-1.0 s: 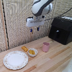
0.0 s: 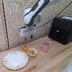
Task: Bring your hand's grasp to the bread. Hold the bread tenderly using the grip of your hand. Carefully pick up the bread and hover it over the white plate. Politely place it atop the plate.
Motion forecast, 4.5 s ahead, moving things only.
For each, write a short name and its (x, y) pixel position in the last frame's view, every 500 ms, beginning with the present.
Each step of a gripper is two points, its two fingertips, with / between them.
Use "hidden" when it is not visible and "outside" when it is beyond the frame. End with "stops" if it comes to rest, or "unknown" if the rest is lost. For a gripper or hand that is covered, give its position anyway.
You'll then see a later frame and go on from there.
small golden bread loaf: (25, 49) (25, 49) (25, 49) (25, 49) (25, 49) (25, 47) (23, 40) (19, 38) (16, 43) (15, 48)
gripper: (32, 38)/(27, 40) (30, 42)/(24, 44) (29, 45)/(24, 47) (28, 48)/(23, 50) (27, 49)/(23, 50) (26, 47)/(23, 48) (24, 39)/(21, 40) (21, 36)/(16, 37) (17, 42)/(12, 43) (17, 50)/(12, 52)

